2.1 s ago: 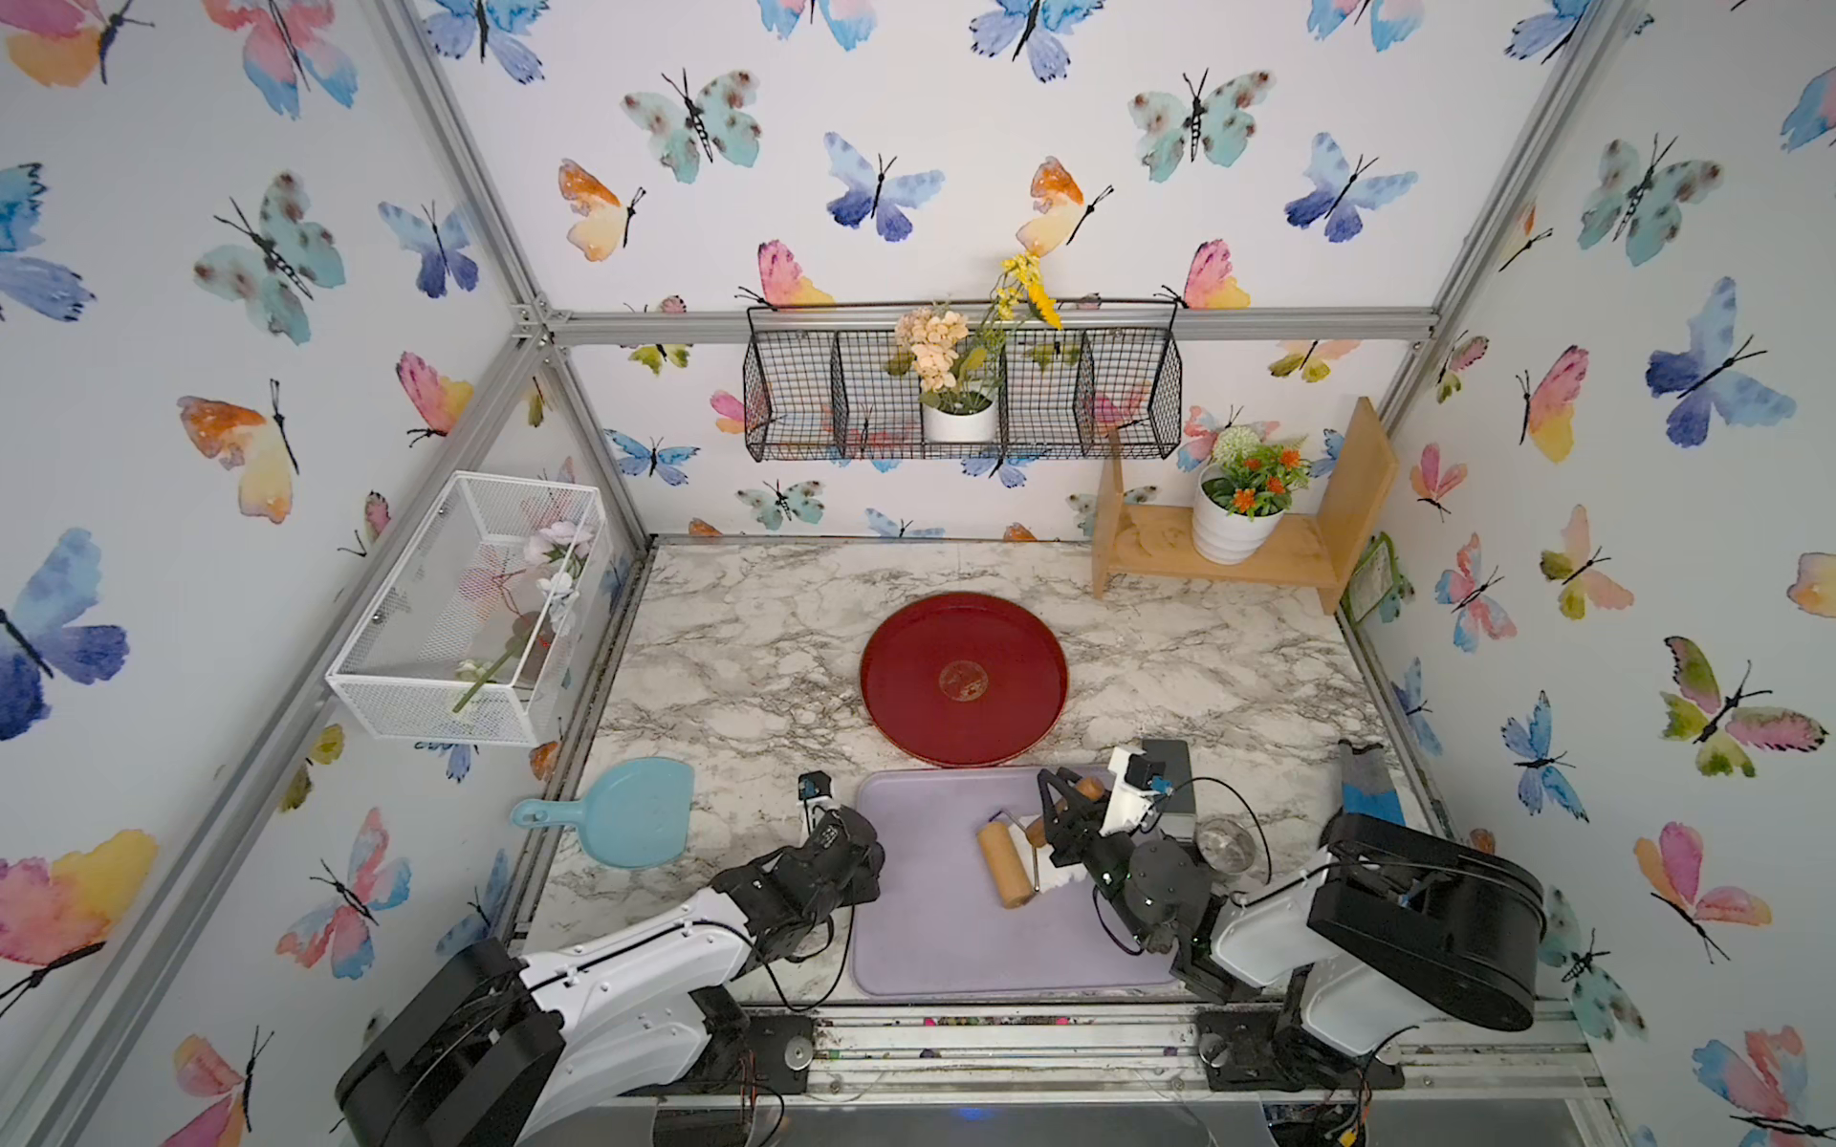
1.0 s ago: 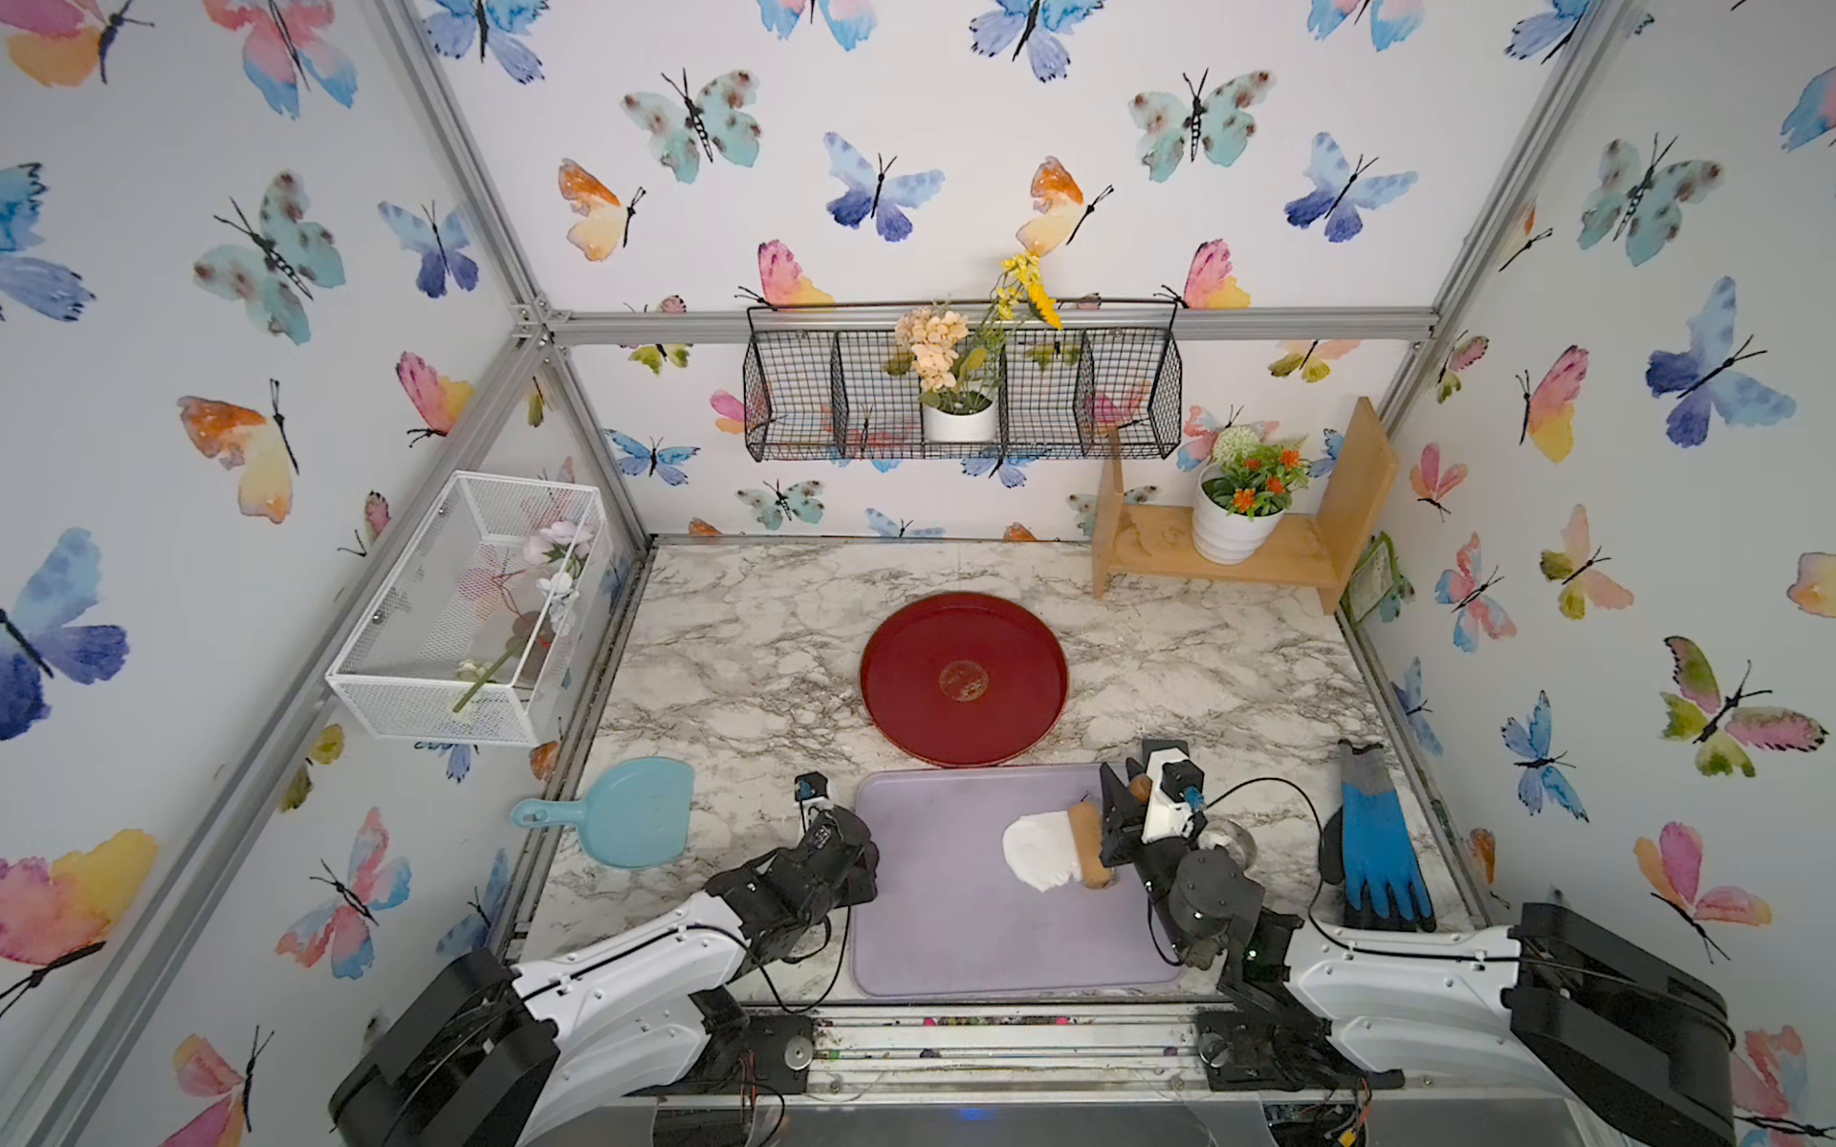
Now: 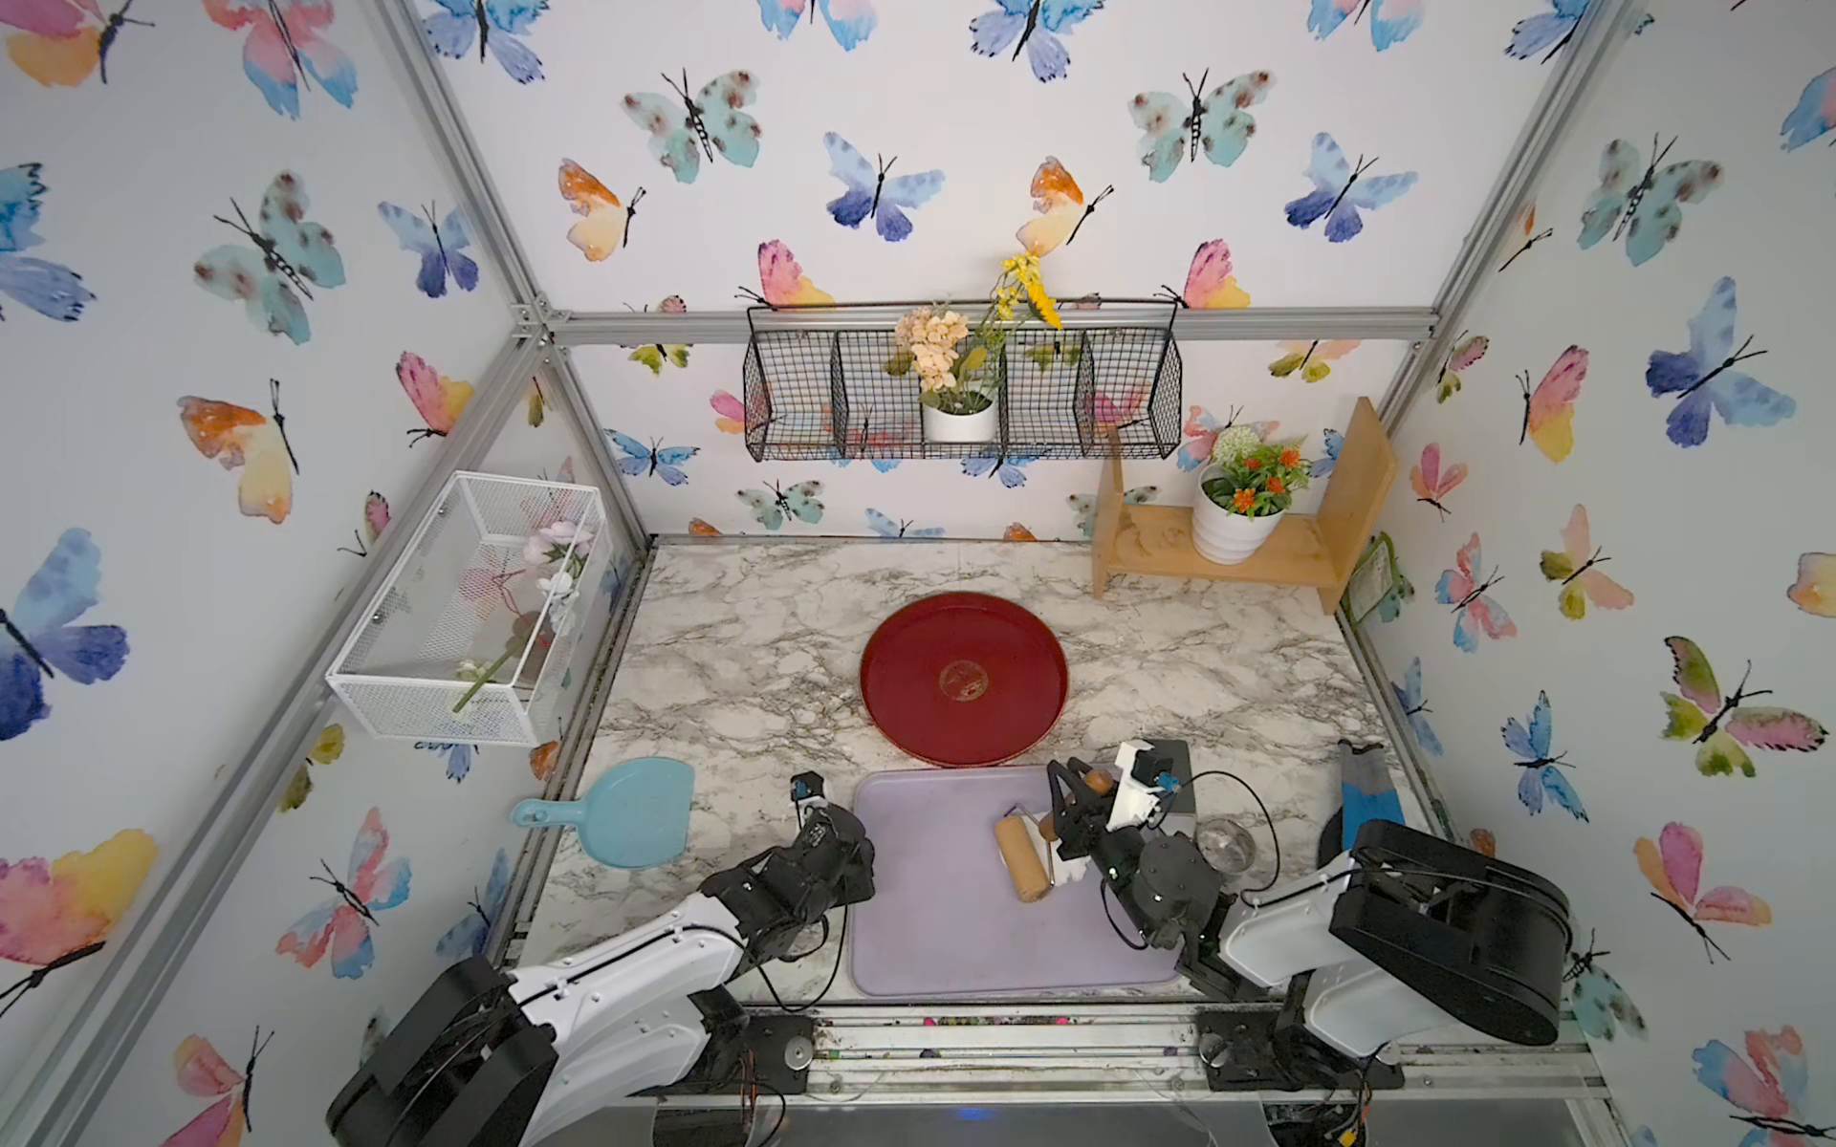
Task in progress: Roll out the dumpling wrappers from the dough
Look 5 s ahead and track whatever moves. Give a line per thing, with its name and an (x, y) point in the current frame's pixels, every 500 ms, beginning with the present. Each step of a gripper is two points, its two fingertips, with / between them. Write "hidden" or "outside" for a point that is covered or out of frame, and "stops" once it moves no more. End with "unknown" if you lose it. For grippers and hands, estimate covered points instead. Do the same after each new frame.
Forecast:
white dough: (1044, 849) (1030, 837) (1030, 834) (1029, 834) (1027, 834) (1024, 832) (1024, 832) (1022, 832) (1019, 832) (1007, 820) (1004, 817)
lavender mat: (1010, 880) (1001, 869) (1001, 866) (1000, 865) (999, 863) (995, 860) (995, 860) (995, 860) (993, 860) (981, 846) (978, 845)
robot's right gripper: (1048, 769)/(1066, 766) (1042, 753)/(1062, 748) (1063, 756)/(1085, 749) (1063, 768)/(1085, 759) (1039, 774)/(1058, 763) (1017, 772)/(1035, 761) (1001, 770)/(1019, 759) (992, 770)/(1010, 759) (992, 767)/(1010, 758) (1009, 730)/(1031, 721) (1011, 738)/(1033, 728)

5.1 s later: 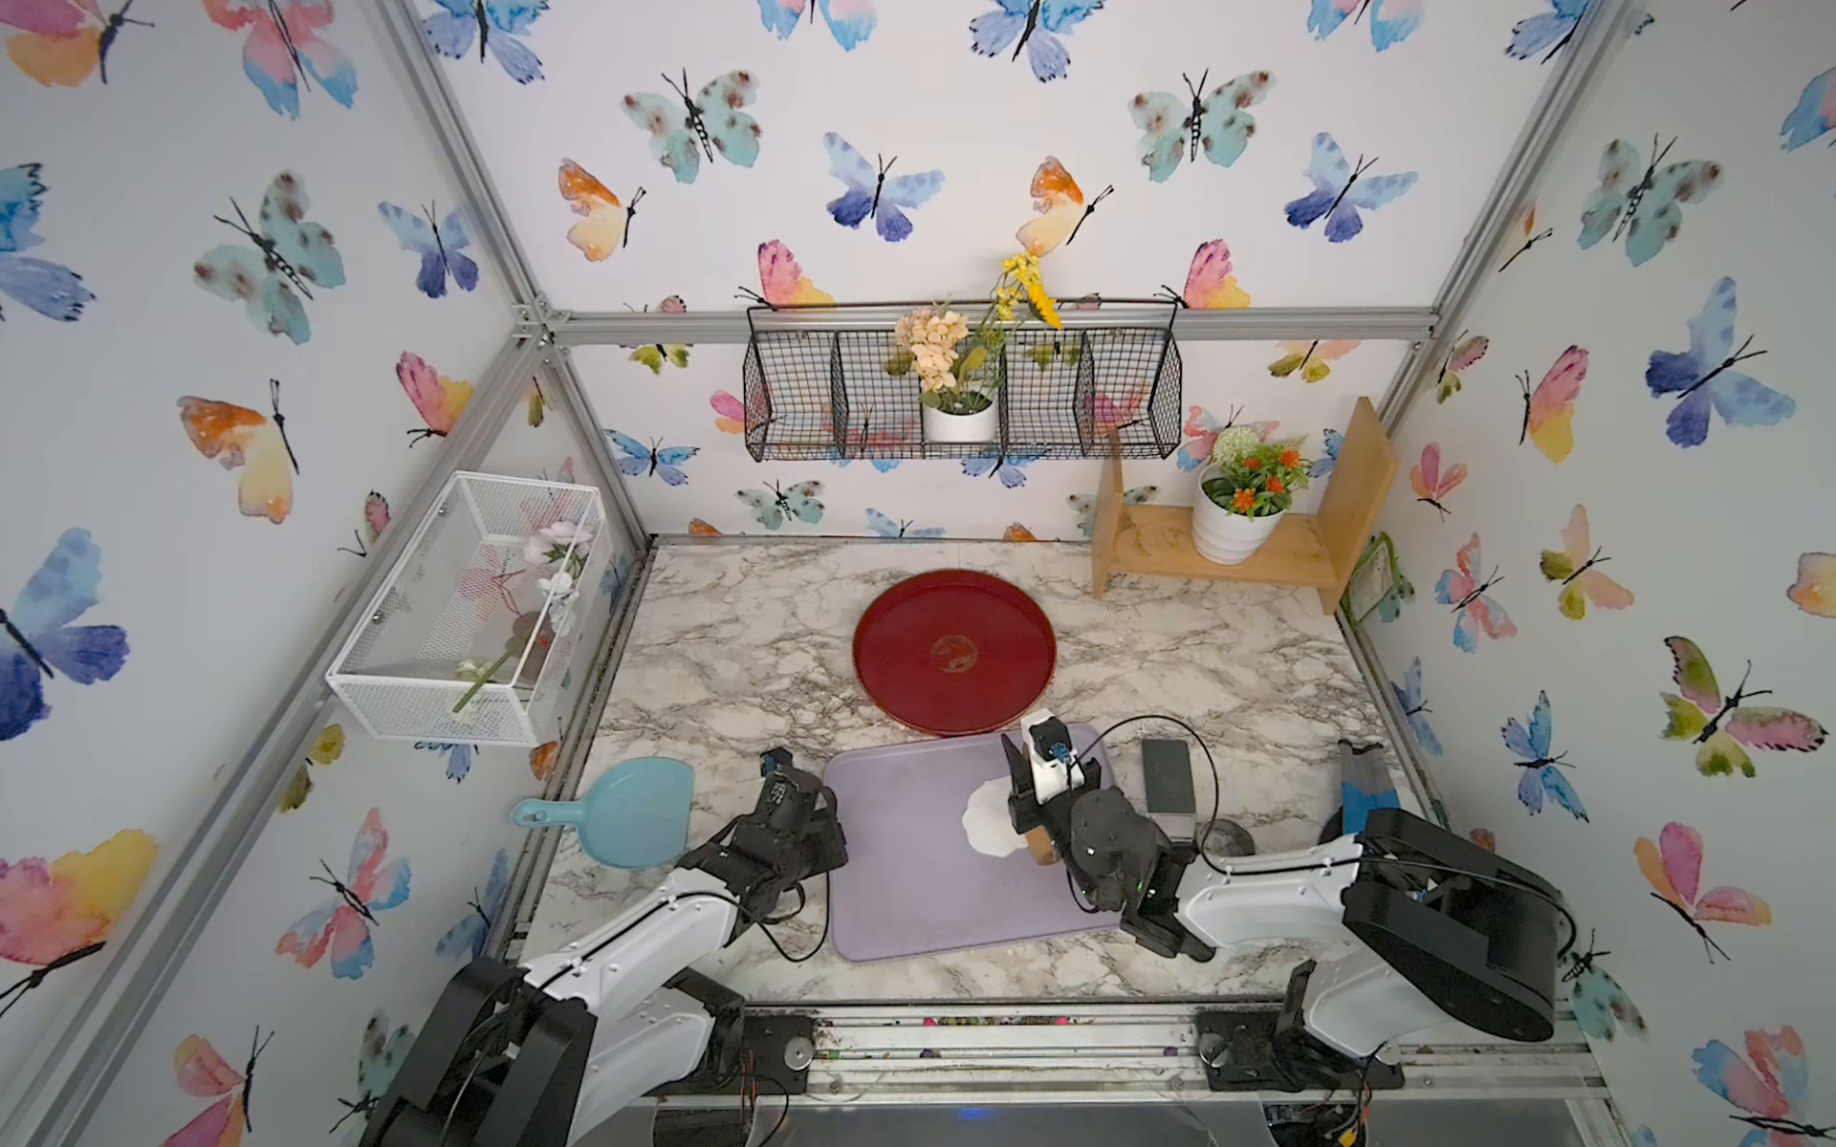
wooden dough roller: (1036, 803) (1013, 797) (1027, 794) (1047, 789) (1064, 786) (1066, 781) (1060, 772) (1045, 774) (1027, 787) (1012, 797) (1006, 798)
robot's left gripper: (826, 833)/(831, 832) (826, 836)/(831, 834) (826, 836)/(831, 835) (826, 837)/(831, 835) (826, 837)/(831, 835) (826, 837)/(831, 835) (827, 838)/(832, 836) (820, 835)/(845, 828) (819, 794)/(875, 781) (897, 770)/(935, 797) (962, 781)/(985, 828)
robot's right gripper: (1003, 736)/(1025, 726) (981, 730)/(1002, 721) (1014, 734)/(1036, 726) (1042, 723)/(1064, 718) (1060, 722)/(1083, 717) (1063, 718)/(1085, 713) (1026, 707)/(1047, 699) (1010, 707)/(1030, 693) (986, 746)/(1000, 724) (965, 751)/(972, 726) (944, 756)/(947, 732)

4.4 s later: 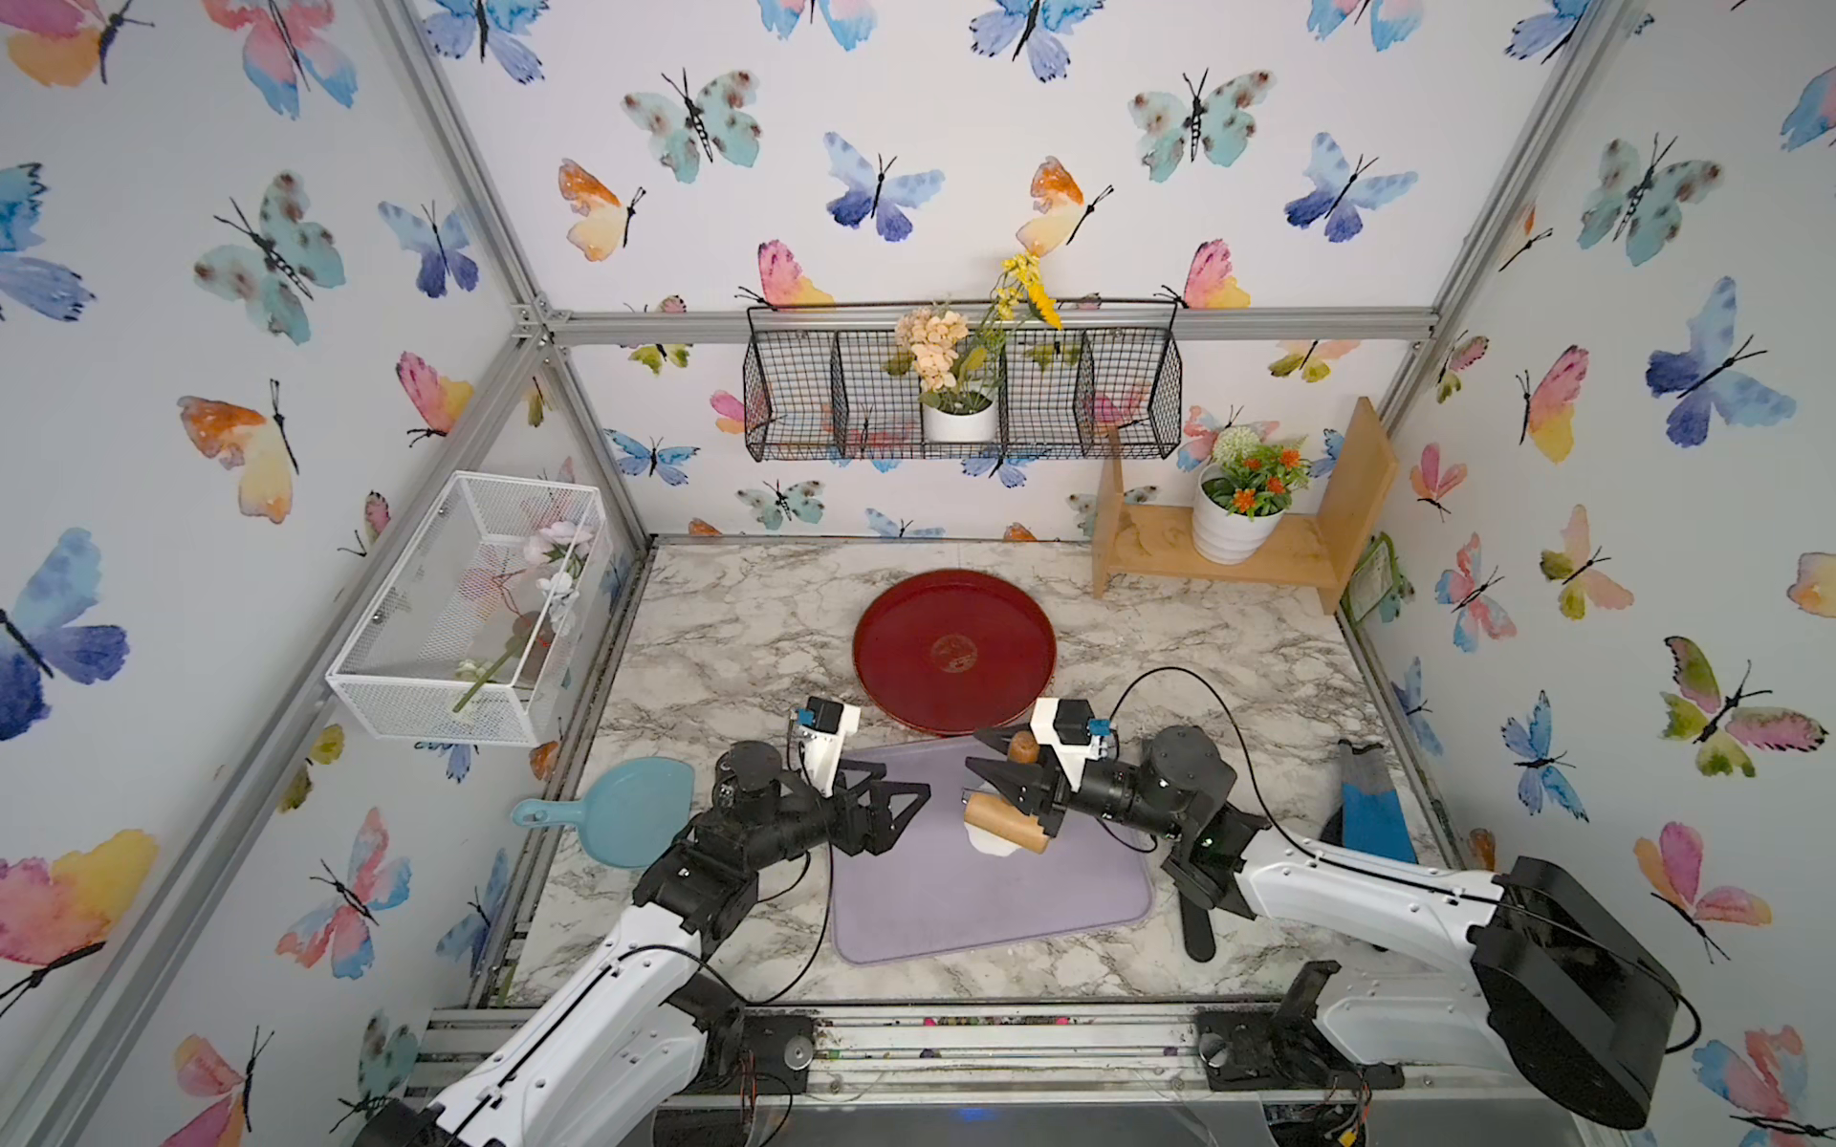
wooden dough roller: (1013, 797) (1007, 798) (1002, 799) (998, 801) (996, 804) (993, 810) (993, 816) (1006, 806) (1049, 783) stops
robot's left gripper: (884, 769)/(928, 789) (950, 782)/(975, 827) (979, 785)/(996, 821) (991, 784)/(1002, 810) (992, 789)/(1002, 809) (987, 795)/(996, 816) (985, 799)/(995, 822) (941, 749)/(986, 806) (809, 790)/(883, 780) (774, 853)/(833, 828) (793, 843)/(826, 829)
robot's right gripper: (969, 758)/(977, 733) (946, 752)/(950, 727) (944, 756)/(947, 733) (946, 755)/(947, 732) (945, 764)/(948, 733) (966, 785)/(974, 723) (969, 773)/(972, 751) (979, 766)/(985, 742) (1038, 742)/(1054, 723) (1029, 753)/(1044, 732) (1024, 742)/(1038, 721)

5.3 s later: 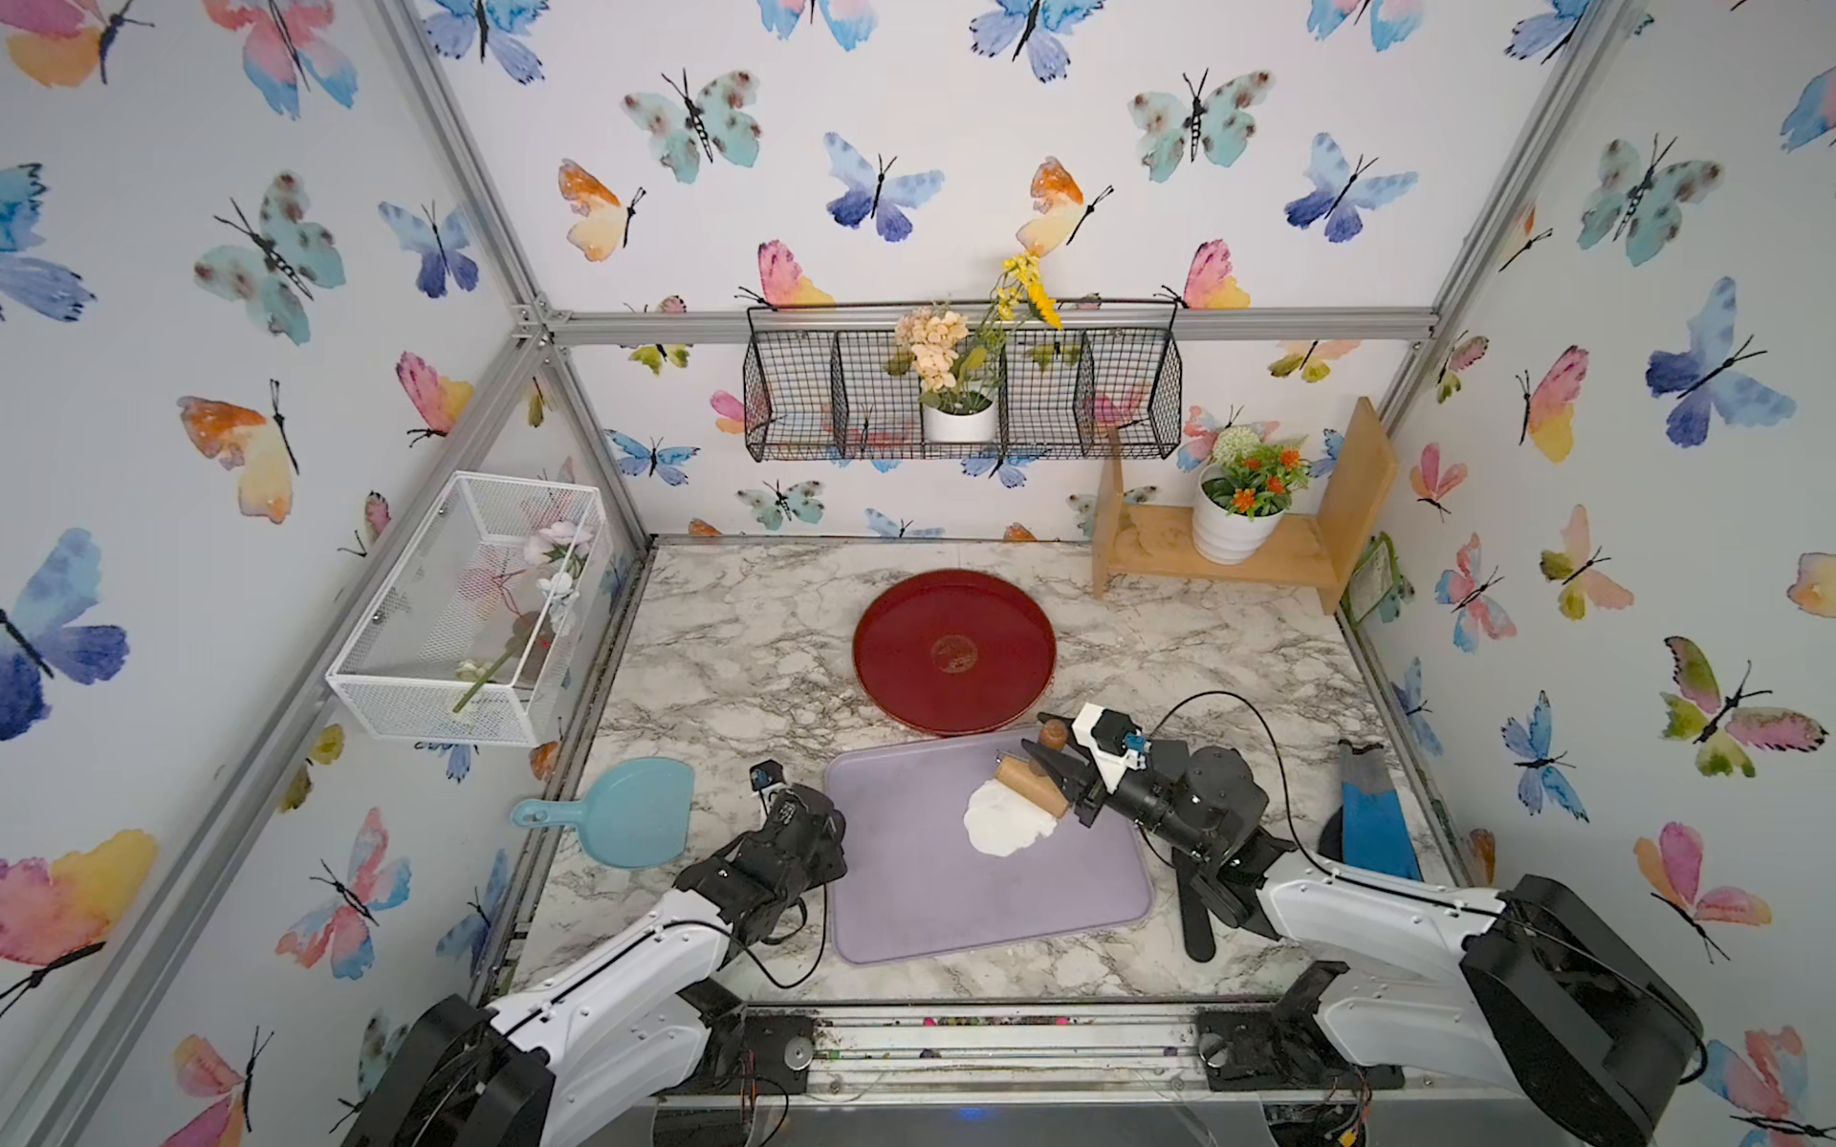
wooden dough roller: (1041, 768) (1044, 766) (1036, 774) (1023, 779) (1009, 785) (1005, 777) (1011, 756) (1011, 763) (1009, 775) (1005, 783) (1001, 804)
robot's right gripper: (1024, 740)/(1038, 719) (1028, 736)/(1042, 715) (1018, 745)/(1031, 724) (992, 736)/(1003, 714) (985, 761)/(994, 737) (980, 758)/(989, 734) (988, 741)/(999, 718) (991, 754)/(998, 730) (985, 772)/(989, 748) (979, 787)/(984, 761) (979, 814)/(984, 789)

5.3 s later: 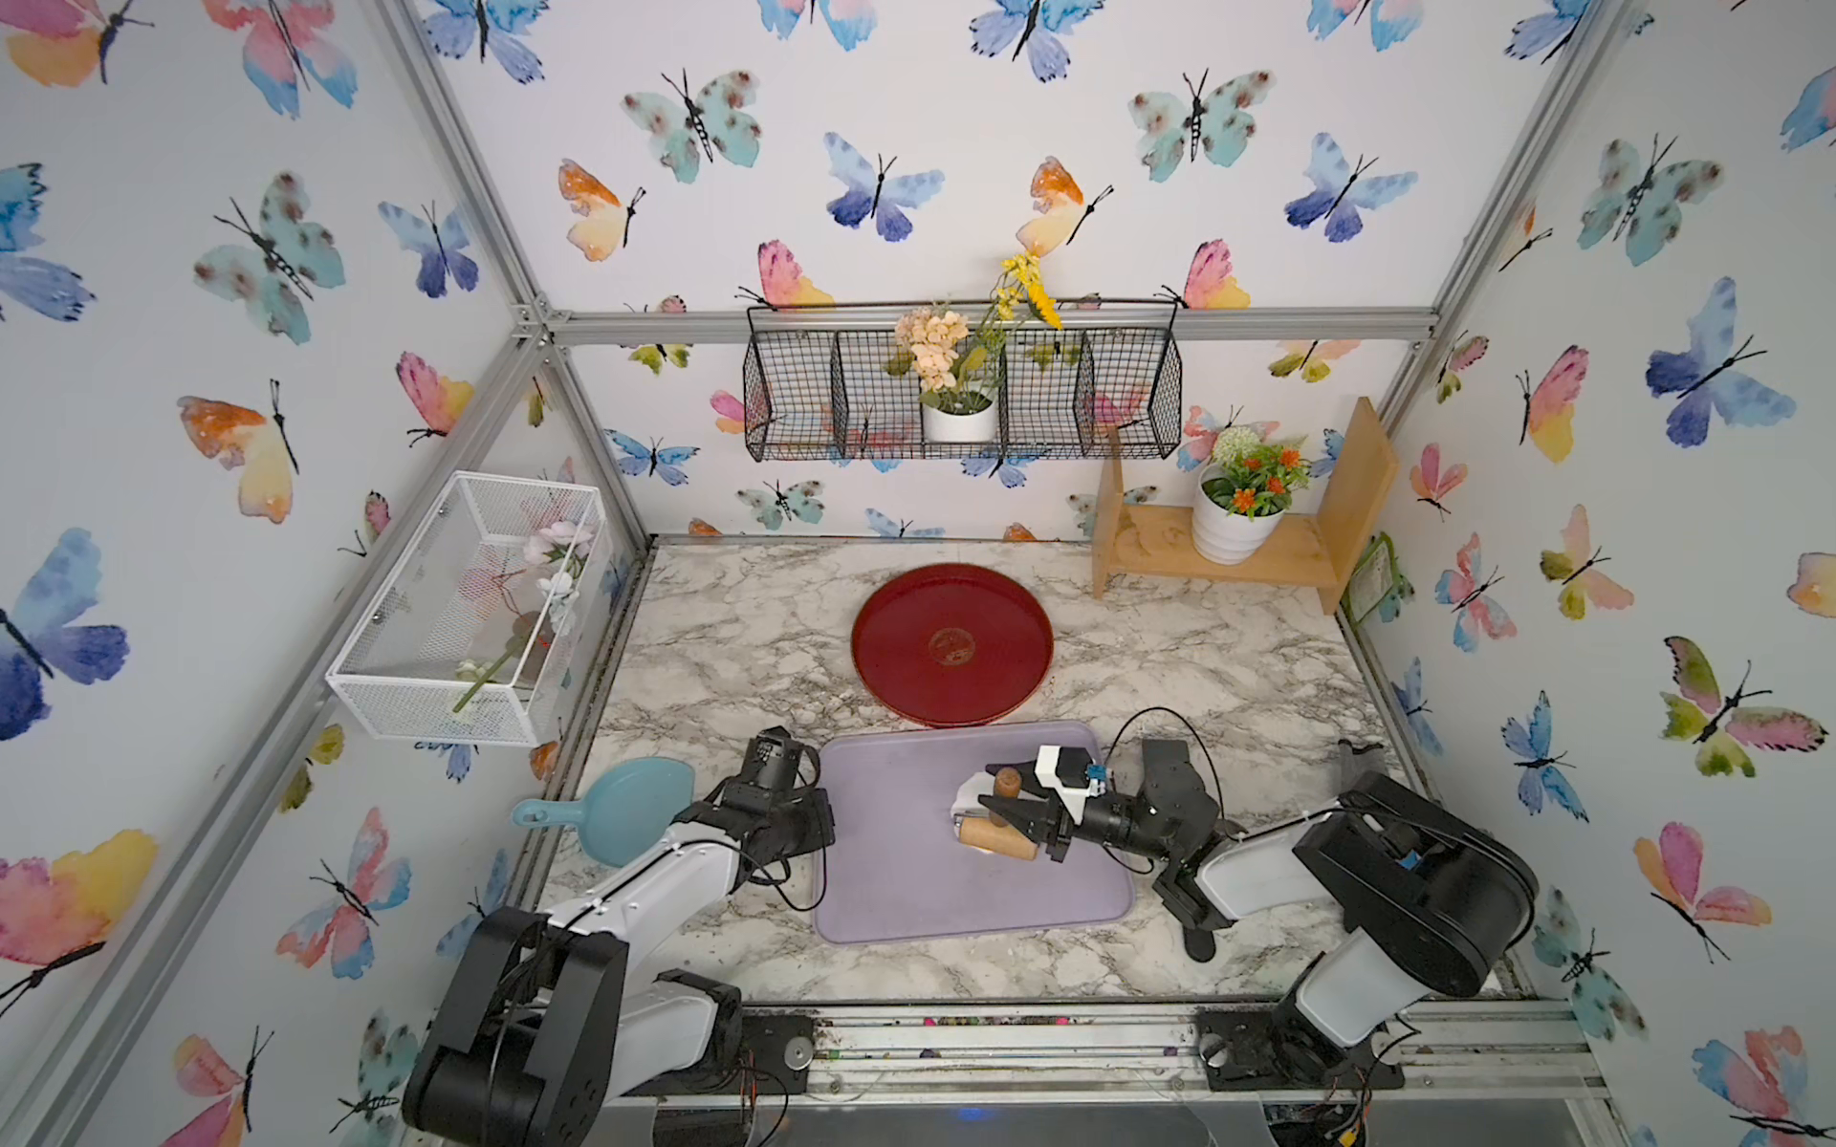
wooden dough roller: (998, 817) (1012, 785) (1020, 775) (1022, 790) (1022, 804) (1013, 810) (1004, 816) (1024, 802) (1051, 774) (1049, 787) (1045, 797)
robot's right gripper: (981, 806)/(987, 782) (988, 750)/(1000, 730) (1005, 737)/(1019, 718) (1012, 774)/(1024, 753) (1009, 784)/(1020, 763) (992, 791)/(1000, 768) (981, 808)/(987, 784) (1010, 763)/(1024, 745) (1045, 731)/(1063, 716) (1030, 758)/(1044, 741) (1037, 754)/(1052, 741)

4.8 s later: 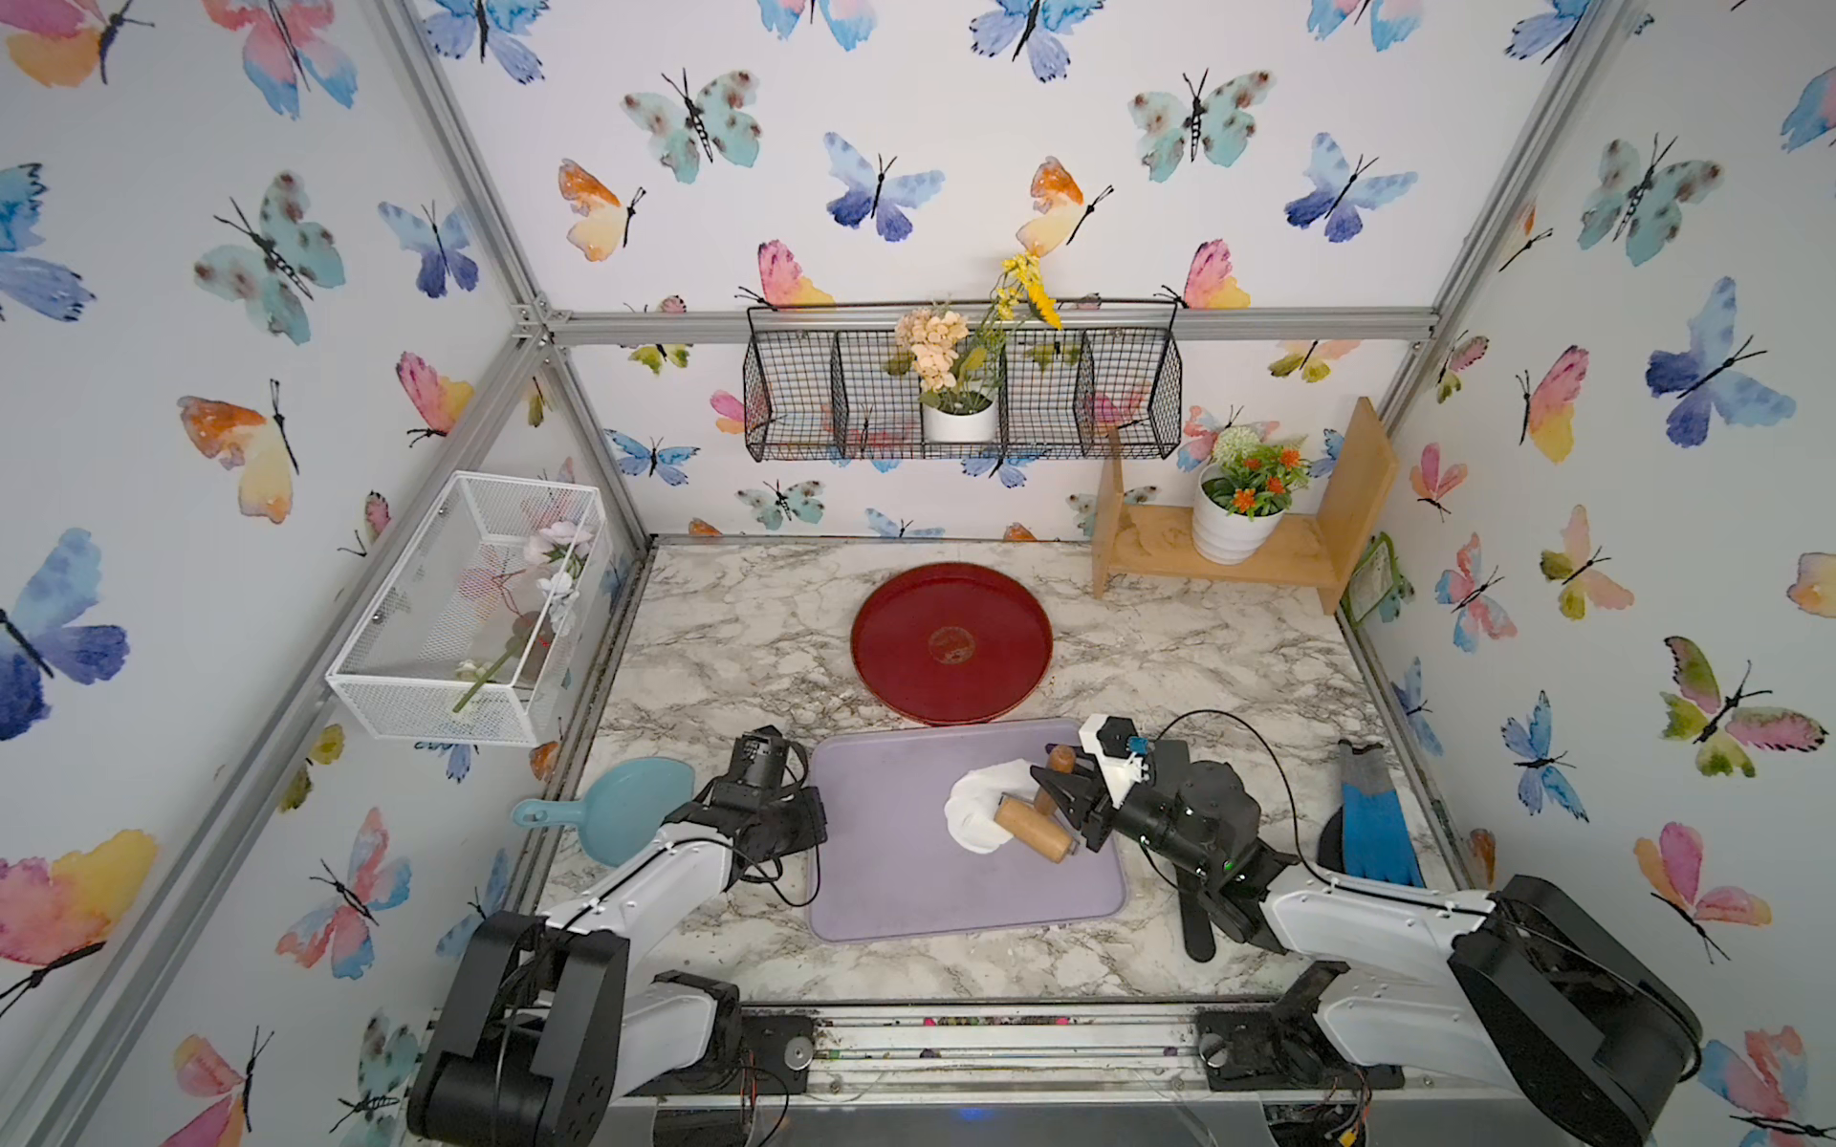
wooden dough roller: (1044, 806) (1047, 784) (1049, 761) (1039, 764) (1015, 777) (992, 790) (995, 782) (1036, 743) (1021, 752) (1004, 760) (993, 763)
robot's right gripper: (1032, 773)/(1045, 755) (1054, 730)/(1071, 721) (1054, 697)/(1073, 692) (1043, 709)/(1061, 704) (1018, 724)/(1036, 720) (982, 738)/(999, 734) (994, 717)/(1013, 714) (1033, 689)/(1056, 687) (1030, 697)/(1051, 697) (1014, 710)/(1034, 711) (1002, 711)/(1021, 712)

